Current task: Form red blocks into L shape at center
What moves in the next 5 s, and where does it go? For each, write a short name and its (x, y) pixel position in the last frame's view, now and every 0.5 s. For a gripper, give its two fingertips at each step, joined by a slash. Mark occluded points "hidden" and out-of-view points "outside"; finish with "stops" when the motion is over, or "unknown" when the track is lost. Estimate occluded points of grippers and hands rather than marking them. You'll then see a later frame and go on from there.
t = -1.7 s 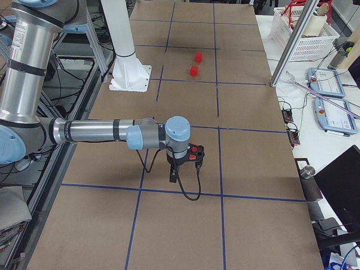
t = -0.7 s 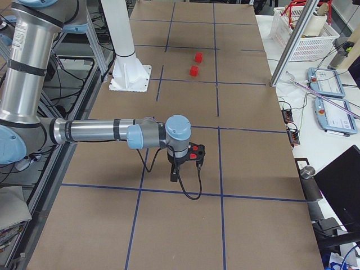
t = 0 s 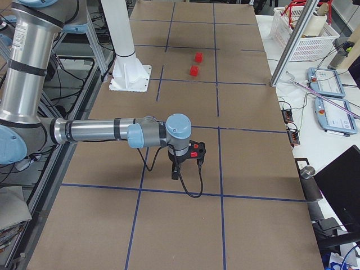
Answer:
red block: (193, 152) (193, 152) (193, 152) (193, 152) (193, 152) (194, 144) (194, 118) (191, 92) (188, 85) (185, 79) (183, 78)
robot's right gripper: (179, 158)/(176, 176) (183, 152)/(183, 170) (190, 142)/(193, 157) (190, 139)/(194, 152) (190, 141)/(195, 154) (190, 145)/(193, 155) (193, 124)/(195, 131) (189, 88)/(189, 95) (185, 75)/(184, 81) (183, 75)/(182, 80) (181, 75)/(180, 80)

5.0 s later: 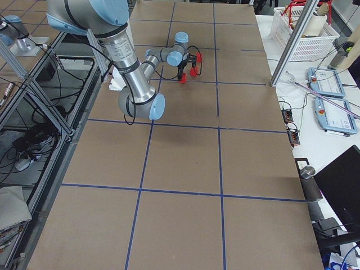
robot's left gripper: outside/(200, 2) outside/(200, 2) outside/(200, 3) (201, 10)/(199, 14) (195, 36)/(191, 41) (191, 55)/(188, 61) (193, 61)/(189, 68) (193, 64)/(190, 71) (193, 66)/(191, 73) (193, 69)/(191, 73) (194, 70)/(193, 74)
robot's right gripper: (181, 75)/(180, 80) (180, 75)/(179, 80) (181, 70)/(180, 79) (189, 68)/(187, 79) (191, 81)/(189, 93) (190, 88)/(189, 101) stops

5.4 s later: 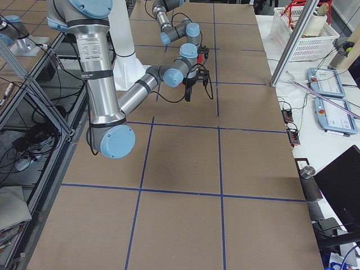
robot's left gripper: (192, 72)/(191, 77) (186, 76)/(186, 80) (186, 76)/(186, 81) (186, 76)/(186, 81) (189, 70)/(189, 78) (199, 58)/(198, 65) (204, 52)/(202, 58) (201, 52)/(200, 58) (200, 53)/(198, 59) (199, 54)/(198, 60) (198, 56)/(197, 61)

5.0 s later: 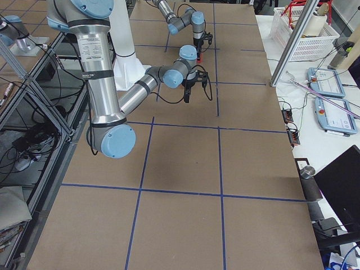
robot's left gripper: (198, 56)/(197, 60) (196, 55)/(197, 59) (187, 60)/(192, 64) (184, 65)/(191, 66) (185, 69)/(192, 69) (186, 72)/(193, 72) (185, 73)/(192, 73) (183, 73)/(191, 73) (183, 73)/(190, 74) (181, 73)/(191, 73) (182, 69)/(194, 69)

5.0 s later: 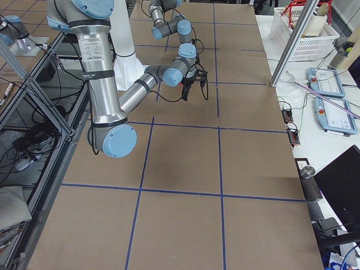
robot's left gripper: (182, 68)/(194, 68) (183, 51)/(194, 53) (186, 34)/(191, 40) (195, 16)/(196, 23) outside/(200, 5) outside stops
robot's right gripper: (189, 88)/(186, 100) (190, 91)/(187, 103) (190, 100)/(187, 112) (187, 111)/(185, 125) (186, 133)/(186, 149) (185, 149)/(185, 167) (182, 148)/(181, 167) (181, 149)/(178, 168) stops

